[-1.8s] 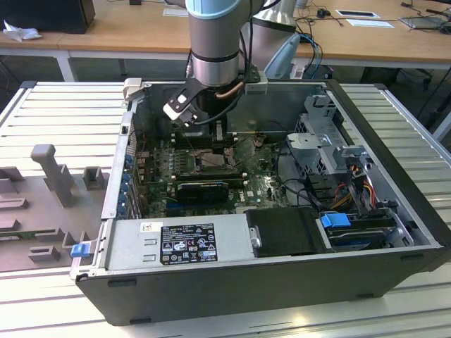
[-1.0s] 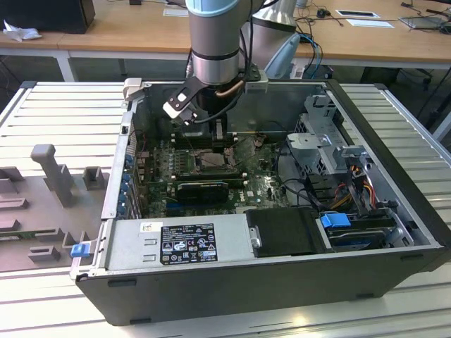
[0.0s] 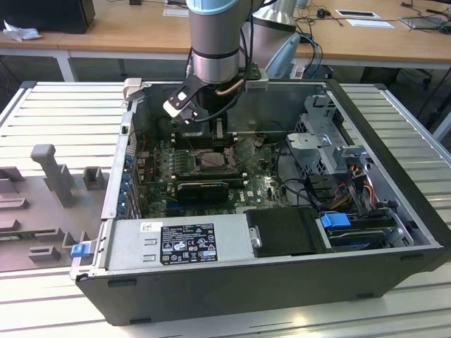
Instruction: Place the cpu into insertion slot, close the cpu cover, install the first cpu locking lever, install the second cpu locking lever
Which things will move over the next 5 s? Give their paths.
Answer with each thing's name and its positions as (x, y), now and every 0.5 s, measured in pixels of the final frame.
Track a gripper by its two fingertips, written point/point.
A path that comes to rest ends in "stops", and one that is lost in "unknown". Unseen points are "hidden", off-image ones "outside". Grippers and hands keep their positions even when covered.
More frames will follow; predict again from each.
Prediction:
gripper: (219, 152)/(219, 152) (220, 152)/(220, 152) (221, 149)/(221, 149) (221, 146)/(221, 145) (221, 143)/(221, 143) (222, 143)/(222, 142) (222, 142)/(222, 142) (226, 142)/(225, 141) (234, 141)/(234, 141) (241, 141)/(241, 141) (244, 141)/(244, 141)

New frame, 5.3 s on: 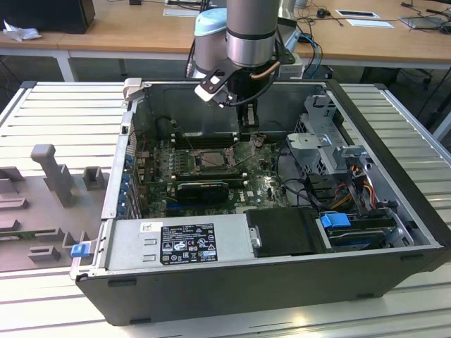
gripper: (244, 141)/(244, 141) (244, 142)/(244, 142) (245, 142)/(245, 142) (249, 143)/(249, 143) (254, 143)/(254, 143) (257, 143)/(257, 143) (261, 143)/(261, 143) (263, 145)/(263, 145) (262, 147)/(262, 147) (259, 147)/(259, 147) (256, 147)/(256, 147)

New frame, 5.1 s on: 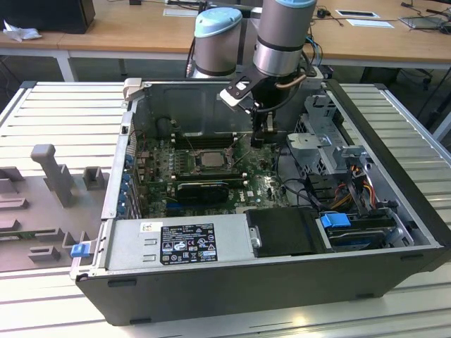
metal CPU socket cover: (240, 149) (239, 148) (238, 147) (237, 147) (236, 147) (235, 147) (234, 147) (233, 147) stops
gripper: (256, 147)/(256, 147) (255, 147)/(255, 147) (253, 147)/(253, 147) (252, 147)/(252, 147) (251, 147)/(251, 147) (249, 147)/(249, 147) (248, 147)/(248, 147) (247, 147)/(247, 147) (245, 147)/(245, 147) stops

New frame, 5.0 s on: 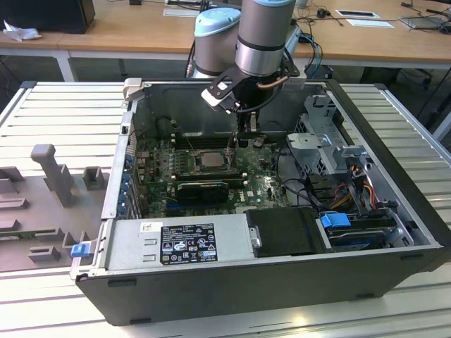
metal CPU socket cover: (230, 146) (228, 146) (227, 147) (225, 148) (222, 149) (220, 150) (219, 152) (217, 154) (215, 157) stops
gripper: (242, 147)/(242, 147) (240, 147)/(240, 147) (238, 147)/(238, 147) (236, 148)/(236, 147) (232, 148)/(232, 148) (230, 151)/(230, 151) (224, 153)/(224, 153) (219, 153)/(219, 153) (217, 153)/(216, 153) stops

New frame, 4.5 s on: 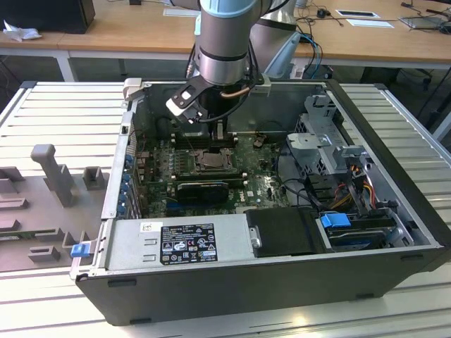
gripper: (214, 153)/(214, 153) (214, 153)/(214, 153) (214, 152)/(214, 151) (214, 151)/(214, 150) (214, 149)/(214, 148) (214, 146)/(214, 146) (214, 142)/(214, 142) (215, 134)/(215, 134) stops

